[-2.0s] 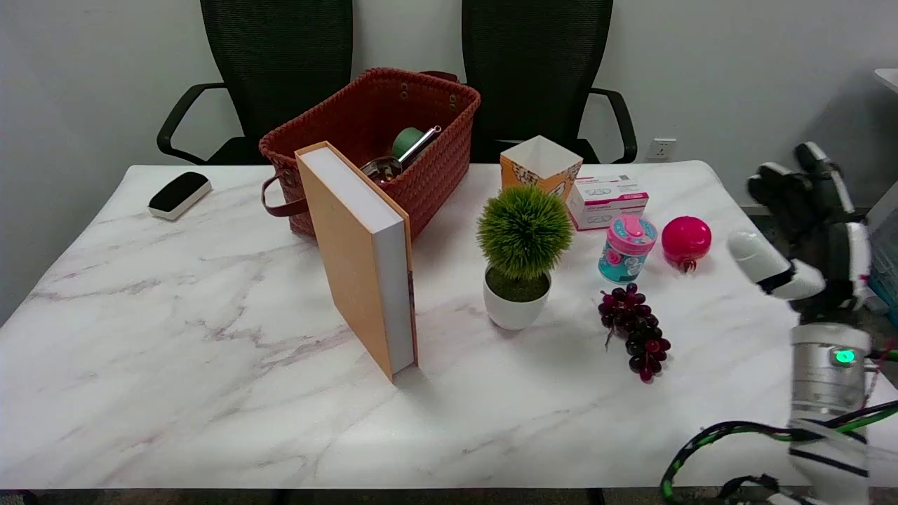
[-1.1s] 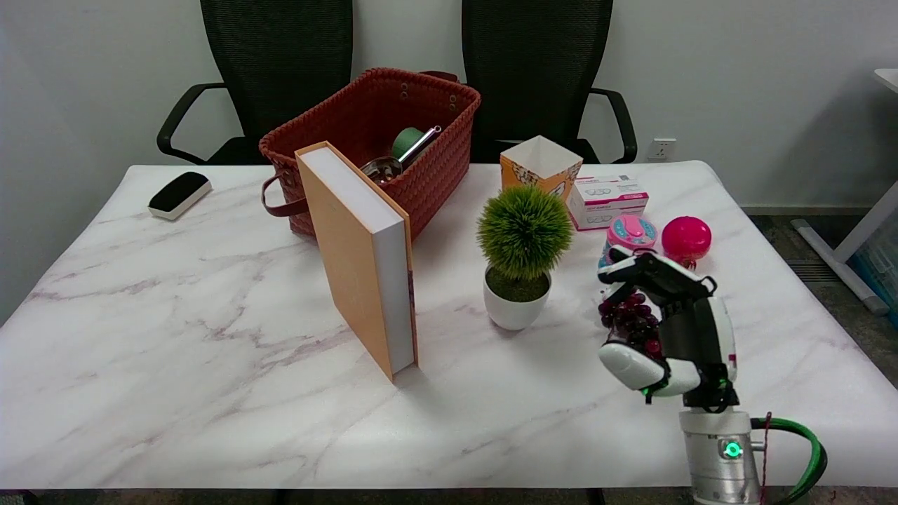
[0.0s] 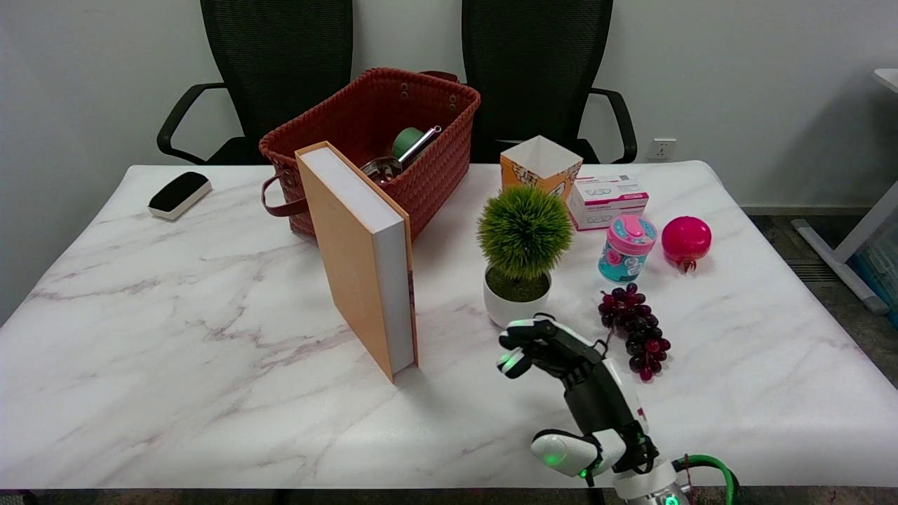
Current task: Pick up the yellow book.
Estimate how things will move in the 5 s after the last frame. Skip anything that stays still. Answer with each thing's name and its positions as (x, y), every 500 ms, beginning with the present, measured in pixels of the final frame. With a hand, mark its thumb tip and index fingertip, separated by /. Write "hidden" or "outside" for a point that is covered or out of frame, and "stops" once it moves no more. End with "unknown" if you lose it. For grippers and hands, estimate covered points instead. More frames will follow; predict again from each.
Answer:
five-fingered robot hand: (535, 443)/(501, 338) (505, 446)/(479, 324) (481, 426)/(466, 306) (466, 411)/(457, 292) (460, 401)/(455, 282) (458, 390)/(462, 270) (455, 381)/(463, 263) (449, 378)/(458, 261) (440, 371)/(453, 260) (431, 360)/(447, 253) (418, 357)/(437, 249)

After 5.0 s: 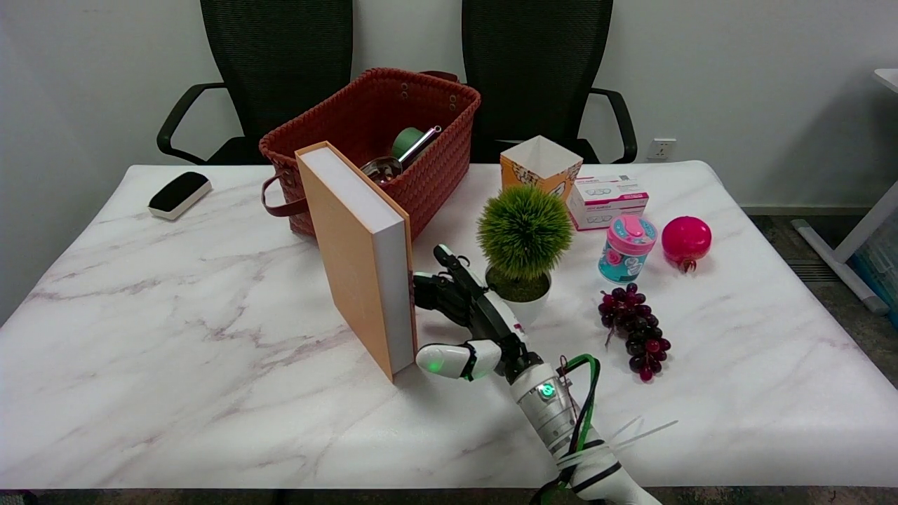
yellow hardcover book: (361, 258) (361, 258) (361, 258) (361, 258) (359, 259) (356, 261) (354, 262) (354, 262) (353, 262) (348, 262) (337, 264)
five-fingered robot hand: (417, 356)/(436, 248) (408, 354)/(430, 246) (401, 348)/(428, 241) (389, 348)/(418, 241) (374, 355)/(406, 245) (361, 364)/(396, 251) (356, 366)/(393, 253) (354, 357)/(393, 248) (347, 348)/(390, 243) (337, 343)/(383, 244) (327, 339)/(369, 249)

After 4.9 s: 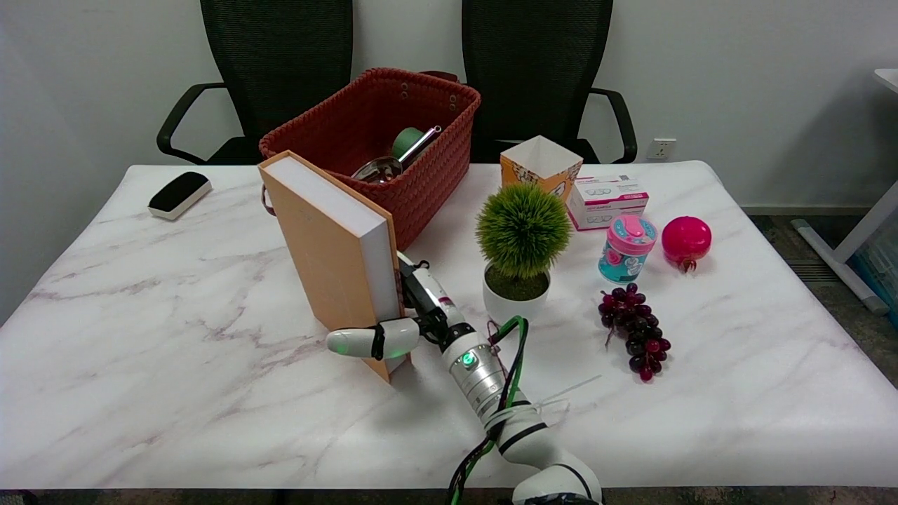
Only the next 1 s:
yellow hardcover book: (340, 264) (328, 264) (322, 268)
five-fingered robot hand: (327, 341)/(372, 247) (325, 330)/(360, 258) (327, 320)/(352, 267)

